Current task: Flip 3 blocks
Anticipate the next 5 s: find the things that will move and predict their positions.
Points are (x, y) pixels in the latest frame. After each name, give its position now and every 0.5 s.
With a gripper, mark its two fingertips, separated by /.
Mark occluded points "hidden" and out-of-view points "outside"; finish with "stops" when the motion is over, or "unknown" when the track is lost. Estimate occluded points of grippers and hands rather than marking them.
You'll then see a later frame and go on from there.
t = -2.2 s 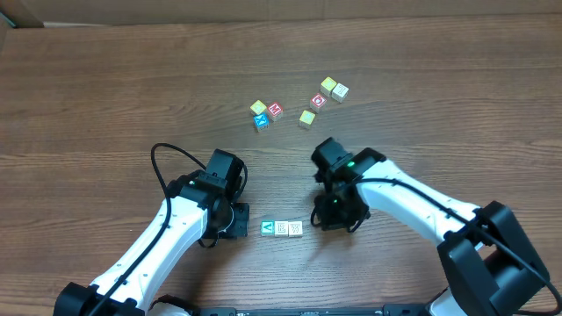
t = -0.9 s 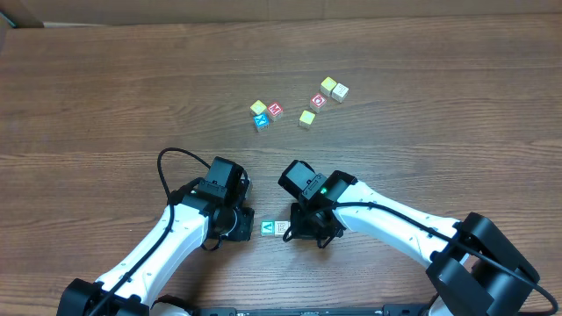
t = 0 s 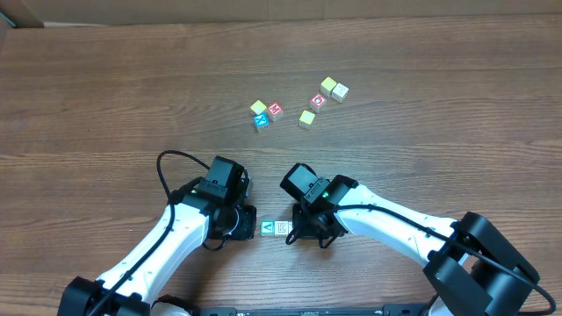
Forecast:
robot's left gripper: (248, 229)/(248, 229) (259, 235)/(259, 235) (260, 234)/(260, 234) (260, 234)/(260, 234) (263, 236)/(263, 236) (264, 233)/(264, 233) (264, 232)/(264, 232) (263, 231)/(263, 231) (257, 234)/(258, 234) stops

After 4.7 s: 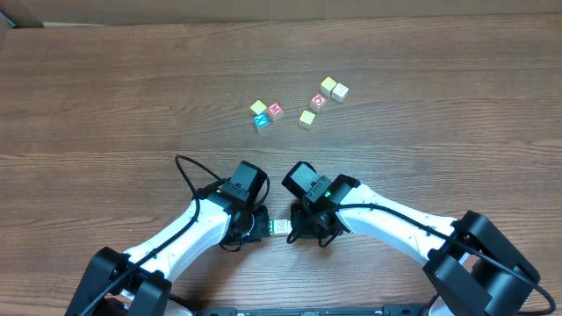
robot's left gripper: (257, 234)/(258, 234) (254, 235)/(261, 234) (246, 233)/(249, 232) (257, 229)/(257, 229) (259, 226)/(259, 226) (260, 223)/(260, 223) (259, 223)/(260, 223) (260, 220)/(260, 220) (261, 218)/(261, 218) stops
robot's right gripper: (305, 231)/(305, 231) (307, 231)/(307, 231) (309, 228)/(309, 228) (310, 228)/(310, 228) (309, 228)/(309, 228) (310, 229)/(310, 229) (306, 237)/(306, 237) (304, 242)/(304, 242) (302, 243)/(302, 243) stops

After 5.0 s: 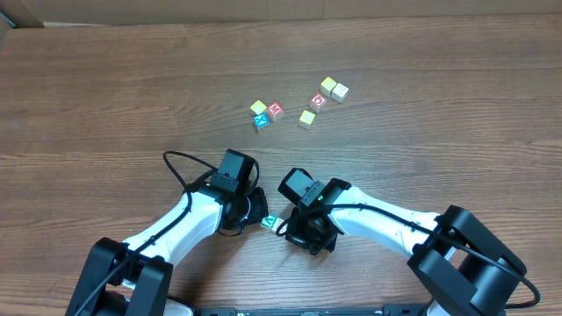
robot's left gripper: (262, 215)/(262, 215) (260, 217)/(261, 217) (261, 216)/(261, 216) (264, 211)/(264, 211) (263, 211)/(263, 211) (262, 211)/(263, 211) (260, 209)/(260, 209) (260, 208)/(260, 207) (273, 209)/(273, 209) (273, 211)/(273, 211) (268, 211)/(268, 211)
robot's right gripper: (299, 246)/(299, 246) (298, 247)/(298, 247) (297, 247)/(298, 247) (293, 252)/(293, 252) (290, 252)/(290, 252) (288, 252)/(288, 252) (284, 250)/(284, 250) (280, 251)/(280, 251) (269, 259)/(270, 259) stops

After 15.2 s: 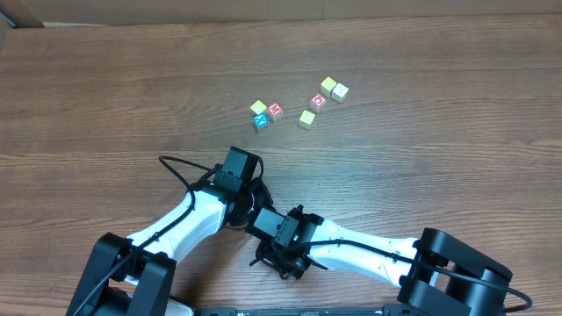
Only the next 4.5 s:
robot's left gripper: (263, 205)/(263, 205) (263, 205)/(263, 205) (263, 205)/(263, 205) (263, 205)/(263, 205) (263, 205)/(263, 205) (263, 205)/(263, 205) (263, 205)/(263, 205) (262, 203)/(262, 202) (255, 199)/(255, 199) (220, 190)/(220, 190)
robot's right gripper: (273, 261)/(273, 261) (275, 261)/(275, 261) (276, 262)/(276, 262) (280, 266)/(280, 266) (284, 269)/(284, 269) (292, 265)/(292, 265) (299, 253)/(299, 253) (299, 253)/(299, 253) (303, 246)/(303, 246) (319, 220)/(319, 220)

